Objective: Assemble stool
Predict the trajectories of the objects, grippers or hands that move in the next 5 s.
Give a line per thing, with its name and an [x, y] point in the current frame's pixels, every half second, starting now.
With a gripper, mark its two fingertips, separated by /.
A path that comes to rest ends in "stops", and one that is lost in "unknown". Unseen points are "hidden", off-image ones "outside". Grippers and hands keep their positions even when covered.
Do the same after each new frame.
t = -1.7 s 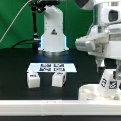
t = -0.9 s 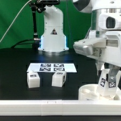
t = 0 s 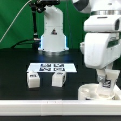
white stool leg: [108, 84] [108, 84] [109, 84] [109, 84] [108, 84] [107, 84] [105, 83] [104, 83] [102, 84] stops
gripper: [104, 81]/[107, 78] [102, 81]/[110, 79] [101, 81]/[112, 79] [102, 81]/[116, 81] [104, 80]/[117, 81] [107, 80]/[116, 82] [108, 80]/[114, 83] [107, 74]/[120, 78] [105, 69]/outside [105, 66]/outside [105, 66]/outside

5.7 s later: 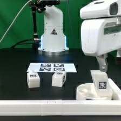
white stool leg: [102, 85] [102, 85] [102, 85] [102, 85] [102, 85] [101, 85] [102, 84] [105, 84] [107, 84] [108, 85] [110, 85]
round white stool seat: [94, 94] [94, 94] [94, 94] [94, 94] [94, 94] [94, 94] [95, 94] [96, 94] [96, 94] stops
gripper: [107, 70]/[118, 64] [107, 72]/[110, 66] [108, 77]/[101, 70] [106, 80]/[99, 72] [106, 80]/[101, 74] [104, 79]/[102, 75] [100, 79]/[105, 76] [101, 77]/[111, 76] [101, 77]/[113, 76] [102, 77]/[115, 77] [105, 76]/[117, 78]

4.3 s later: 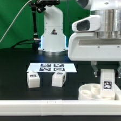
white stool leg: [108, 85] [109, 85] [110, 85] [112, 85] [113, 86] [111, 85] stops
gripper: [101, 77]/[115, 77] [104, 76]/[116, 78] [106, 75]/[117, 78] [109, 75]/[115, 79] [115, 75]/[116, 79] [117, 75]/[115, 79] [109, 68]/[111, 74] [101, 65]/[106, 71] [86, 67]/[98, 72] [75, 69]/[87, 73] [67, 68]/[84, 72]

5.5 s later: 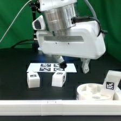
gripper: [65, 69]/[83, 72] [58, 70]/[79, 71] [57, 71]/[79, 72] [50, 71]/[72, 72] [52, 72]/[74, 72] [46, 72]/[66, 73] [46, 75]/[65, 76] [45, 77]/[64, 79] [46, 75]/[65, 76] [47, 73]/[65, 75] [48, 74]/[67, 76]

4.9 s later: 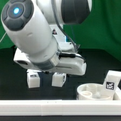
white stool leg: [59, 78] [59, 78] [59, 78] [60, 79] [62, 73] [66, 67] [71, 61] [75, 61] [77, 65] [79, 69] [83, 72]
gripper: [49, 73]/[67, 75] [50, 76]/[68, 78] [51, 79]/[68, 81] [55, 79]/[64, 81] [58, 72]/[67, 73] [63, 64]/[73, 65] [66, 60]/[77, 61] [70, 59]/[81, 59] [69, 61]/[82, 61] [71, 63]/[85, 62] [77, 66]/[91, 66]

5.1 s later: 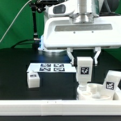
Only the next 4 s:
white stool leg: [84, 72] [88, 76] [88, 78] [88, 79] [87, 82] stops
gripper: [77, 66]/[91, 66] [82, 71]/[95, 71] [82, 72]/[96, 72] [82, 74]/[95, 73] [81, 77]/[94, 77] [79, 77]/[95, 77] [75, 72]/[100, 71] [75, 68]/[101, 67] [75, 70]/[100, 69]

